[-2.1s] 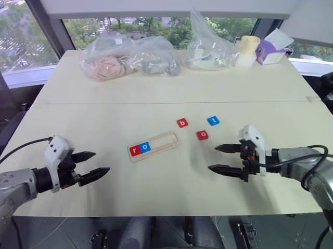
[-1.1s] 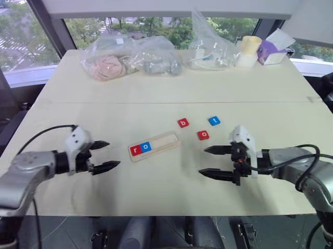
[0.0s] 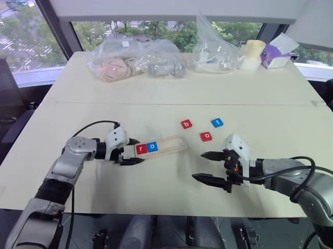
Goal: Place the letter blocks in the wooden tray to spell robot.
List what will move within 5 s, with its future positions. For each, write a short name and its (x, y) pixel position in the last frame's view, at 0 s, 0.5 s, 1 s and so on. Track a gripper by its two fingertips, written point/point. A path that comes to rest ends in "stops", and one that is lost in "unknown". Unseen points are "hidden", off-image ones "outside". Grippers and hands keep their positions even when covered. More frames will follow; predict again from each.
wooden tray: (161, 148) (172, 147) (169, 147) (165, 147) stops
red letter r block: (142, 149) (155, 142) (151, 145) (147, 145) stops
blue letter o block: (152, 147) (165, 143) (161, 145) (157, 145) stops
red letter b block: (186, 124) (186, 124) (180, 123) (176, 122) (188, 114) (212, 122) (219, 150) (220, 152) (221, 152) (194, 143) (171, 139)
red letter o block: (206, 136) (206, 136) (200, 135) (196, 134) hidden (195, 134) (194, 133) (195, 134) stops
blue letter t block: (217, 122) (216, 122) (210, 120) (207, 119) (205, 119) (206, 119) (204, 119) (205, 119) (206, 119) hidden hidden
left gripper: (140, 143)/(145, 160) (155, 135)/(154, 153) (147, 136)/(146, 156) (117, 121)/(124, 140) (114, 128)/(125, 145) (131, 130)/(141, 149) (140, 136)/(148, 155) (138, 141)/(144, 162) (138, 151)/(142, 174) (127, 149)/(133, 171) (121, 147)/(128, 168)
right gripper: (200, 155)/(191, 175) (205, 158)/(195, 176) (205, 121)/(190, 134) (178, 114)/(171, 123) (186, 109)/(183, 117) (210, 117)/(206, 125) (219, 144)/(212, 154) (219, 143)/(207, 160) (222, 139)/(217, 159) (195, 134)/(192, 149) (172, 133)/(170, 145)

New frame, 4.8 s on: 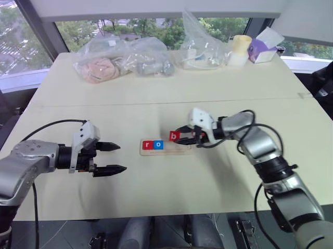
red letter b block: (175, 136) (166, 144) stops
red letter o block: (197, 134) hidden hidden (194, 133) (194, 133) (199, 130) (210, 143) (213, 149) stops
left gripper: (121, 147)/(127, 168) (122, 147)/(130, 168) (125, 146)/(133, 166) (131, 136)/(140, 156) (140, 127)/(149, 148) (143, 126)/(151, 147) (152, 137)/(158, 159) (153, 141)/(159, 165) (148, 144)/(153, 168) (143, 146)/(148, 171) (141, 148)/(146, 173)
right gripper: (175, 130)/(174, 142) (168, 138)/(165, 149) (164, 133)/(162, 154) (200, 117)/(186, 130) (199, 121)/(187, 132) (197, 123)/(193, 132) (209, 139)/(205, 146) (213, 144)/(208, 152) (214, 143)/(211, 157) (215, 141)/(214, 162) (215, 144)/(215, 157)

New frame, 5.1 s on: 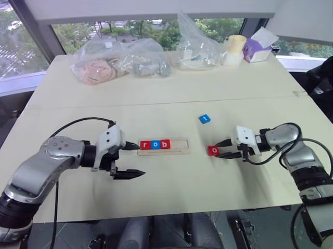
red letter o block: (213, 150) (189, 132) (176, 140) (175, 144) stops
blue letter t block: (204, 119) (205, 119) (205, 119) (205, 119) hidden hidden (207, 120) (218, 130) (216, 149) stops
left gripper: (140, 148)/(146, 173) (131, 135)/(138, 157) (134, 141)/(142, 163) (133, 140)/(140, 161) (134, 139)/(142, 160) (143, 131)/(152, 151) (149, 128)/(158, 148) (149, 130)/(159, 149) (152, 129)/(160, 149) (151, 135)/(158, 157) (153, 141)/(157, 167)
right gripper: (215, 145)/(215, 156) (191, 127)/(190, 138) (178, 134)/(177, 145) (175, 136)/(175, 151) (185, 104)/(178, 125) (196, 109)/(189, 122) (205, 116)/(201, 123) (216, 126)/(212, 133) (216, 145)/(211, 151) (214, 138)/(206, 154) (216, 140)/(209, 158)

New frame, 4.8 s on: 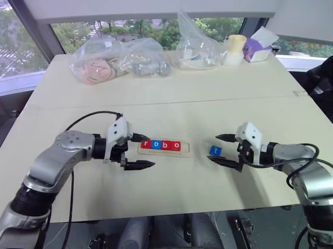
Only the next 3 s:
blue letter t block: (215, 151) (216, 151) (211, 146) (197, 147) (190, 147) (188, 146) (185, 146)
left gripper: (150, 139)/(156, 163) (156, 145)/(160, 172) (151, 145)/(156, 171) (150, 143)/(155, 168) (150, 141)/(156, 165) stops
right gripper: (215, 137)/(207, 156) (218, 144)/(212, 161) (213, 141)/(208, 151) (199, 142)/(196, 153) (191, 141)/(189, 153) (189, 140)/(187, 151) (186, 141)/(183, 152)

